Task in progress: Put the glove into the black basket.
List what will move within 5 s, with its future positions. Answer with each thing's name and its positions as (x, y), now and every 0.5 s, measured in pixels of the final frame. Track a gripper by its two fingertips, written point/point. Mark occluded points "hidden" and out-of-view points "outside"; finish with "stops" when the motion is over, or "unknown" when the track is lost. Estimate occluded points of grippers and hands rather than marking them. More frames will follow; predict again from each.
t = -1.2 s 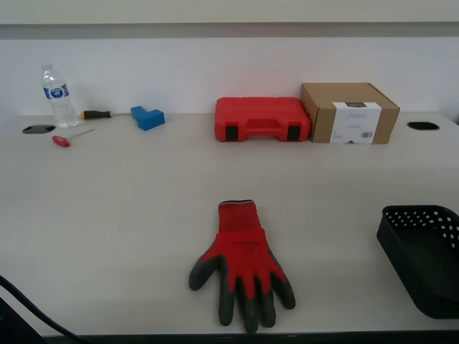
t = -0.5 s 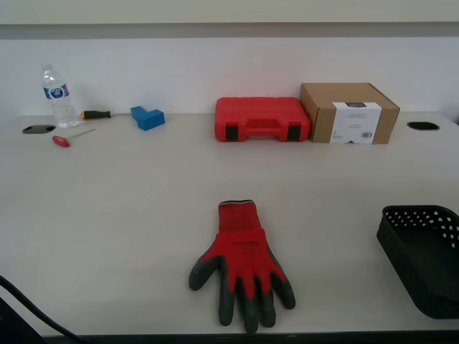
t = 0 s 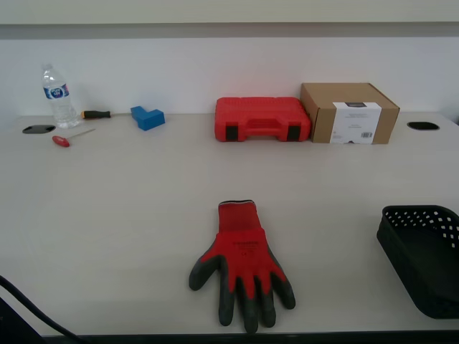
red and black work glove: (243, 265) (243, 265) (243, 265) (243, 265) (243, 265) (243, 265) (244, 264) (275, 246) (325, 218) (376, 190) (423, 219)
robot's right gripper: outside outside (360, 46)/(360, 46) (247, 154)/(247, 154) (237, 211)/(237, 211) (242, 224)/(250, 222) (241, 222)/(262, 215) (245, 236)/(253, 234) (233, 178)/(234, 178) (332, 116)/(333, 116) (420, 174)/(421, 174)

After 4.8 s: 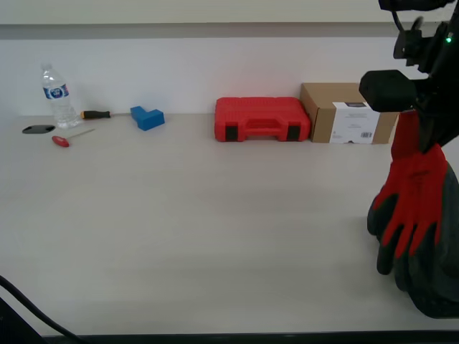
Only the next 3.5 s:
red and black work glove: (417, 206) (432, 235) (429, 257) (433, 252) (436, 247) stops
robot's right gripper: (416, 149)/(416, 149) (451, 180)/(452, 180) (457, 208)/(457, 209) (437, 204)/(437, 205) (423, 183)/(447, 188) (420, 157)/(441, 162) stops

